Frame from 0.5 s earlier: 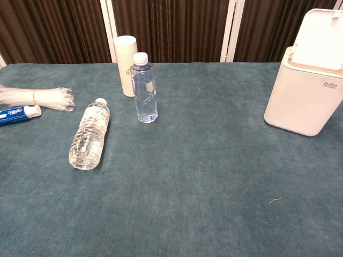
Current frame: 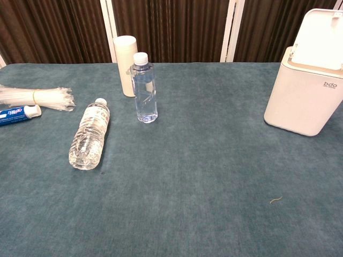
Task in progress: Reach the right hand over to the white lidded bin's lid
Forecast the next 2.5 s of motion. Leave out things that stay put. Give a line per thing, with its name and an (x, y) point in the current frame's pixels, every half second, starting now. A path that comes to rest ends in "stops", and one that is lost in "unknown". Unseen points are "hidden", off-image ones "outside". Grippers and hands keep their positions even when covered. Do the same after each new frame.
white bin lid: (325, 33) (325, 33) (325, 33) (323, 39) (320, 59) (320, 59)

